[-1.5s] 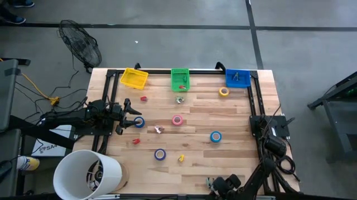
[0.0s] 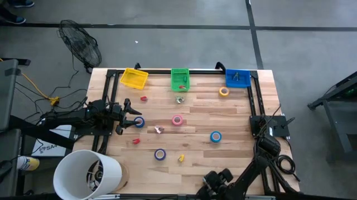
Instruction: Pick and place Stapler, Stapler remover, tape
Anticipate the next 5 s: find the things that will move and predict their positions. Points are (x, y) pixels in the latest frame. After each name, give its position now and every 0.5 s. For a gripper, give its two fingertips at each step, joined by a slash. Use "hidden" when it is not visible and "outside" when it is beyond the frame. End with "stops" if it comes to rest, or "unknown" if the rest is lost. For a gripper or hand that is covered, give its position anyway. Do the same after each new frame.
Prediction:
robot's right gripper: (204, 180)/(212, 173) (208, 179)/(214, 174) (212, 176)/(214, 174) (216, 141)/(218, 139) (230, 93)/(234, 92) (230, 79)/(233, 78) (236, 76)/(239, 74) (238, 78)/(240, 76) (237, 79)/(240, 76) (235, 79)/(241, 74) (235, 73)/(241, 69)

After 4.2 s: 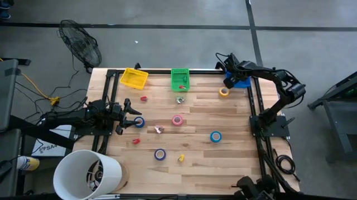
light blue tape roll: (216, 137) (216, 137) (216, 137) (216, 137) (216, 137) (216, 137) (216, 137) (215, 137) (208, 132) (198, 125) (188, 119)
robot's left gripper: (142, 115)/(140, 122) (142, 115)/(140, 122) (141, 113)/(140, 121) (141, 109)/(141, 116) (142, 109)/(141, 116) (142, 109)/(141, 116) (142, 108)/(142, 116) (142, 108)/(142, 116) (142, 108)/(142, 116) (141, 106)/(142, 113) (141, 102)/(142, 109)
robot's right gripper: (236, 79)/(240, 75) (235, 78)/(241, 74) (233, 74)/(239, 69) (221, 94)/(224, 87) (219, 116)/(219, 109) (219, 131)/(218, 124) (217, 139)/(216, 131) (216, 144)/(215, 137) (215, 144)/(215, 138) (208, 136)/(208, 134) (188, 122)/(188, 121)

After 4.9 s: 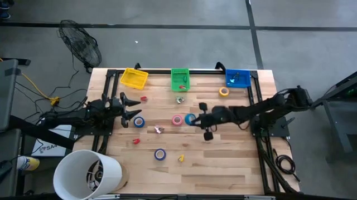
light blue tape roll: (190, 119) (178, 118) (169, 115) (162, 112) (156, 110) (156, 111) (153, 111) (152, 109) (149, 102) (141, 91) (133, 79)
robot's left gripper: (140, 103)/(141, 110) (145, 102)/(146, 109) (151, 103)/(152, 111) (152, 102)/(154, 110) (152, 102)/(153, 110) (152, 102)/(153, 110) (152, 102)/(153, 110) (152, 105)/(153, 106) (149, 96)/(150, 97) (135, 85)/(136, 86) (129, 78)/(130, 78)
robot's right gripper: (190, 125)/(190, 124) (183, 121)/(182, 120) (166, 119)/(166, 118) (160, 117)/(159, 116) (158, 115)/(157, 114) (158, 116)/(157, 115) (154, 117)/(154, 116) (154, 115)/(153, 114) (157, 109)/(156, 104) (169, 99)/(169, 94) (173, 97)/(174, 92)

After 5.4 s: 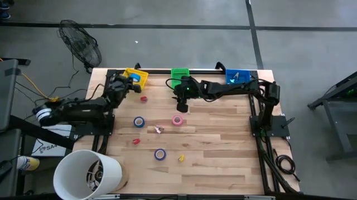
robot's left gripper: (132, 76)/(133, 77) (134, 76)/(135, 76) (133, 77)/(137, 77) (133, 74)/(140, 76) (135, 77)/(142, 79) (139, 79)/(145, 82) (144, 82)/(148, 87) (147, 88)/(150, 93) (144, 92)/(146, 98) stops
robot's right gripper: (173, 97)/(174, 92) (173, 97)/(174, 93) (174, 98)/(175, 93) (176, 100)/(177, 95) (182, 104)/(182, 100) (184, 102)/(185, 98) (196, 102)/(198, 97) (204, 107)/(205, 103) stops

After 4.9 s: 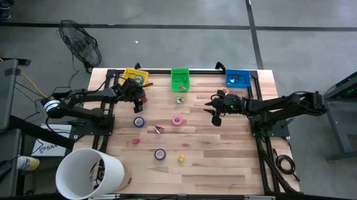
small red stapler: (144, 99) (144, 99) (144, 99) (144, 99) (144, 100) (150, 98) (157, 95) hidden hidden hidden hidden
robot's left gripper: (144, 95)/(146, 101) (144, 95)/(146, 101) (144, 94)/(146, 101) (144, 95)/(145, 101) (144, 96)/(145, 100) (146, 100)/(147, 103) (154, 98)/(155, 99) (167, 89)/(168, 91) (178, 78)/(179, 80) (176, 76)/(178, 78) (176, 78)/(180, 83)

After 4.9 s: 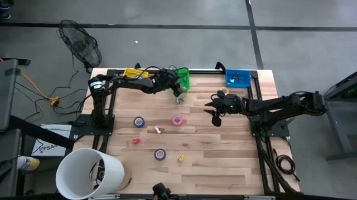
pink staple remover: (159, 129) (159, 129) (159, 129) (159, 129) (159, 129) (159, 129) hidden hidden hidden hidden (180, 105)
robot's left gripper: (176, 77)/(180, 82) (167, 93)/(168, 100) (159, 112)/(158, 119) (155, 119)/(152, 125) (159, 123)/(156, 129) (162, 127)/(158, 133) (162, 126)/(158, 132) (162, 125)/(158, 131) (161, 126)/(158, 129) (171, 117)/(170, 120) (179, 103)/(179, 106)
robot's right gripper: (204, 110)/(204, 106) (204, 111)/(205, 106) (204, 112)/(205, 107) (204, 112)/(205, 108) (204, 112)/(205, 108) (204, 112)/(205, 108) (204, 112)/(205, 108) (204, 112)/(205, 108) (204, 112)/(205, 108) (203, 114)/(203, 110) (199, 116)/(199, 111)

